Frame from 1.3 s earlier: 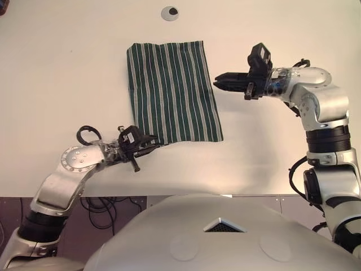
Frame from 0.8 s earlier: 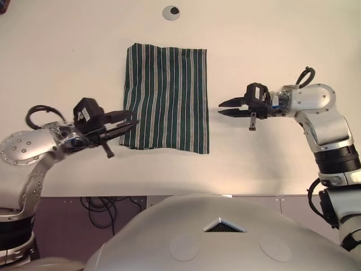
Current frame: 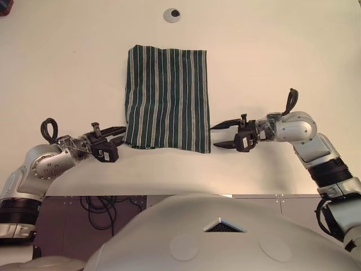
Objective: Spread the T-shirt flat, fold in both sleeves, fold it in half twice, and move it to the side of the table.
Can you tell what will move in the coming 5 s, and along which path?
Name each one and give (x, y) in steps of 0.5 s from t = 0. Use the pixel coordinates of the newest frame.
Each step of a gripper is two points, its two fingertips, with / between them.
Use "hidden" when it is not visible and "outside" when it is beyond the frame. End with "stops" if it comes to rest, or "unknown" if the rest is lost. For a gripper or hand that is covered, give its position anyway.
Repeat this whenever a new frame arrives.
green striped T-shirt: (168, 99) (168, 99) (168, 99) (168, 99) (168, 99) (167, 98) (167, 96) (168, 95) (173, 100) (185, 105) (188, 100)
left gripper: (126, 129)/(125, 139) (125, 127)/(125, 138) (125, 123)/(126, 135) (132, 121)/(130, 141) (139, 133)/(135, 146) (139, 130)/(136, 138) (142, 128)/(140, 134) (145, 125)/(143, 131) (152, 133)/(149, 139) (160, 124)/(158, 130) (161, 93)/(160, 99)
right gripper: (210, 129)/(213, 144) (217, 131)/(222, 146) (221, 127)/(226, 142) (211, 127)/(218, 144) (208, 125)/(217, 147) (193, 123)/(205, 144) (188, 124)/(198, 139) (190, 128)/(197, 134) (201, 130)/(206, 133) (219, 122)/(222, 126) (218, 95)/(219, 99)

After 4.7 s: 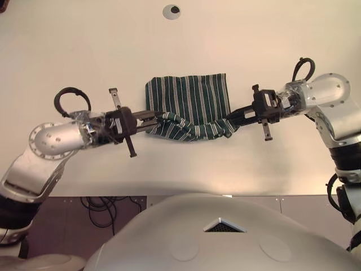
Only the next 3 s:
green striped T-shirt: (190, 107) (187, 96) (186, 90) (186, 89) (191, 80) (237, 63) (295, 58)
left gripper: (163, 114)/(162, 121) (159, 78)/(159, 84) (152, 64)/(157, 72) (135, 37)/(146, 44) (112, 24)/(125, 26) (98, 51)/(110, 49) (97, 68)/(109, 66)
right gripper: (226, 117)/(228, 121) (212, 81)/(213, 85) (213, 70)/(214, 74) (202, 64)/(202, 70) (192, 60)/(192, 66) (236, 57)/(234, 62) (293, 55)/(289, 59)

